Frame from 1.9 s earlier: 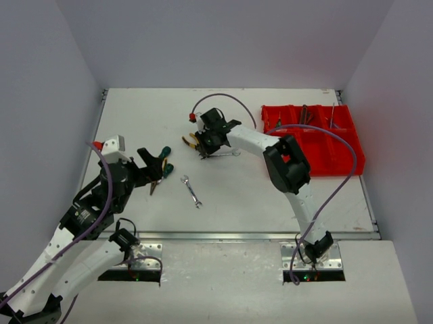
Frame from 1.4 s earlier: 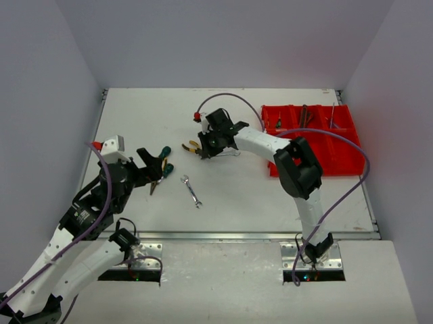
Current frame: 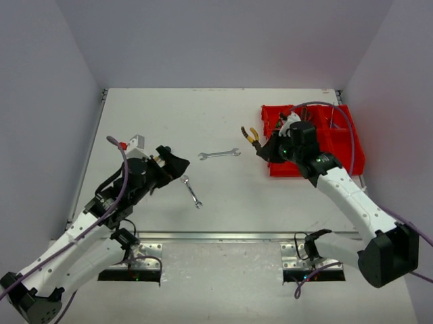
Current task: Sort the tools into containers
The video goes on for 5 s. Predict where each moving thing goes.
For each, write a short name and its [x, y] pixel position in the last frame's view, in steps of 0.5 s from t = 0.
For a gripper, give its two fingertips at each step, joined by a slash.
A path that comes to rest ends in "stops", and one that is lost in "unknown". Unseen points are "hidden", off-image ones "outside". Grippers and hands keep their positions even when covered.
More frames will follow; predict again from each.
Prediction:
yellow-handled combination pliers: [253, 139] [280, 136] [284, 139] [280, 150] [279, 154] stops
robot's left gripper: [169, 170]/[187, 162] [148, 159]/[172, 156] [143, 165]/[169, 164] [143, 164]/[168, 163] [142, 163]/[167, 162] [144, 164]/[169, 162] [141, 171]/[163, 165] [143, 169]/[155, 165] [148, 174]/[155, 171] [149, 174]/[150, 173] [141, 171]/[142, 170]
robot's right gripper: [259, 152]/[260, 152] [286, 147]/[287, 148] [285, 153]/[286, 153] [282, 164]/[283, 164] [275, 162]/[289, 163] [271, 146]/[292, 148] [264, 167]/[281, 166] [262, 171]/[280, 168] stops

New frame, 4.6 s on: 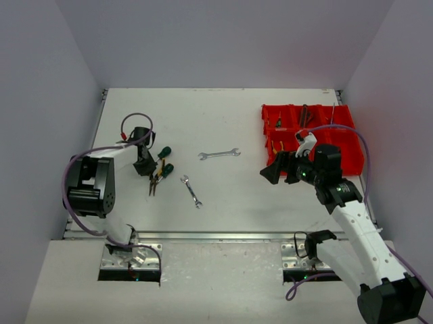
yellow-handled long-nose pliers: [155, 176] [152, 171] [171, 161] [204, 167] [222, 175] [237, 167] [292, 146] [292, 142] [288, 146] stops
robot's left gripper: [148, 174]/[150, 173] [140, 169]/[141, 169] [168, 155]/[170, 154] [206, 165]/[207, 165] [218, 172]/[219, 171] [199, 168]/[220, 163] [141, 155]/[166, 147] [130, 169]/[157, 163] stops
robot's right gripper: [261, 171]/[279, 168] [261, 171]/[279, 168] [252, 176]/[264, 171] [226, 186]/[236, 179] [223, 172]/[226, 171] [233, 166]/[234, 166] [294, 141]/[296, 142] [293, 134]/[295, 135] [290, 138]/[293, 138] [274, 135]/[297, 136] [241, 146]/[263, 142]

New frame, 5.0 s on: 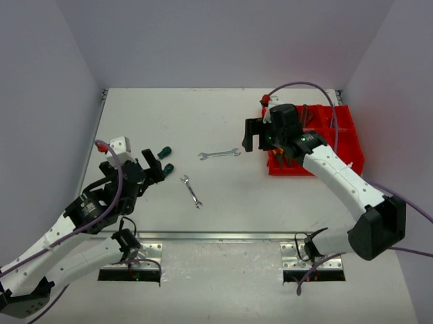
stubby green screwdriver: [162, 154] [162, 154] [162, 154] [162, 154] [162, 154] [157, 156] [160, 138] [210, 173] [217, 174] [221, 174] [230, 167]
robot's left gripper: [133, 169]/[160, 163] [136, 168]/[163, 162] [150, 152]/[172, 147] [151, 144]/[172, 146] [156, 154]/[172, 156] [157, 154]/[163, 154] [157, 129]/[164, 128] [211, 167]/[216, 166] [219, 164]/[223, 161] [221, 165]/[226, 162] [206, 154]/[223, 146]
robot's right gripper: [244, 143]/[266, 140] [224, 174]/[245, 167] [240, 179]/[262, 170] [244, 188]/[265, 179] [246, 189]/[266, 179] [245, 189]/[266, 179] [235, 192]/[253, 180] [215, 180]/[228, 172] [212, 182]/[218, 178] [216, 180]/[219, 178] [223, 176]/[227, 174]

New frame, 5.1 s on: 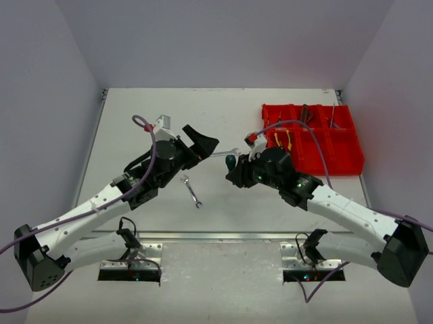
stubby green screwdriver: [231, 166] [303, 144] [308, 148] [307, 153] [306, 154] [306, 154] hidden [306, 154] stops
stubby green screwdriver: hidden [166, 172] [166, 172] [166, 172] [166, 172] [167, 169] [206, 146] [219, 160] [221, 159] [223, 159] [233, 158]
robot's left gripper: [199, 150]/[216, 141] [163, 149]/[187, 142] [156, 154]/[181, 151] [155, 156]/[179, 154] [157, 167]/[178, 168] [167, 174]/[170, 174] [206, 151]/[209, 151] [227, 167]/[230, 166] [225, 165]/[228, 164] [227, 166]/[230, 165] [217, 163]/[234, 160]
robot's right gripper: [228, 175]/[232, 174] [298, 155]/[303, 157] [301, 150]/[315, 155] [285, 143]/[306, 149] [260, 148]/[278, 146] [259, 147]/[277, 144] [234, 175]/[241, 168] [223, 181]/[227, 177] [223, 175]/[227, 173] [224, 174]/[224, 174] [226, 173]/[226, 173]

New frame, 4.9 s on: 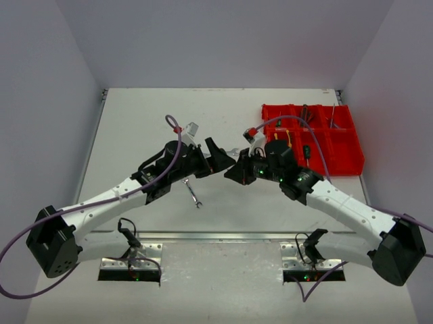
stubby green screwdriver: [224, 160] [290, 143] [318, 140] [316, 156] [315, 164] [315, 164] [315, 164] [315, 164] [315, 164] [315, 164] hidden
silver open-end wrench: [219, 154] [219, 154] [219, 154] [219, 154] [219, 154] [220, 155] [225, 162] [232, 171] [235, 177] [234, 178] [236, 181]
robot's left gripper: [218, 165]/[235, 162] [180, 144]/[203, 139] [172, 165]/[196, 166] [170, 169]/[195, 168] [157, 159]/[183, 158] [156, 169]/[181, 172] stops
robot's right gripper: [225, 174]/[225, 174] [284, 157]/[284, 157] [310, 151]/[310, 151] [303, 150]/[318, 156] [233, 143]/[251, 134] [219, 158]/[226, 142] [217, 156]/[217, 155] [228, 169]/[229, 168] [231, 174]/[232, 174] stops

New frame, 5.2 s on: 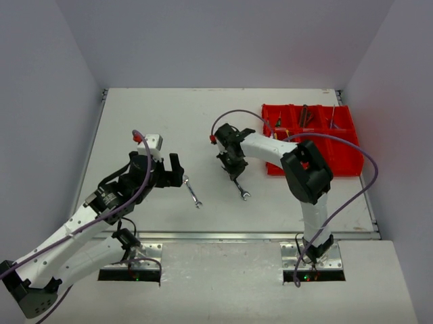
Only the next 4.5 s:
silver open-end wrench: [237, 183] [261, 160] [311, 141] [338, 135] [346, 135] [347, 141] [345, 147] [343, 151] hidden [343, 151]
robot's left gripper: [157, 166]/[182, 169] [156, 166]/[181, 169] [156, 165]/[180, 169] [152, 164]/[176, 168] [152, 165]/[177, 169] [153, 165]/[177, 169] [153, 165]/[178, 169] [154, 165]/[179, 169] [156, 172]/[182, 169] [179, 183]/[201, 174]
robot's right gripper: [233, 178]/[233, 178] [250, 161]/[250, 161] [330, 131]/[330, 131] [350, 120]/[350, 120] [356, 124]/[356, 124] [355, 133]/[355, 133] [350, 138]/[353, 139] [331, 128]/[352, 139] [297, 124]/[320, 131] [278, 153]/[300, 157]

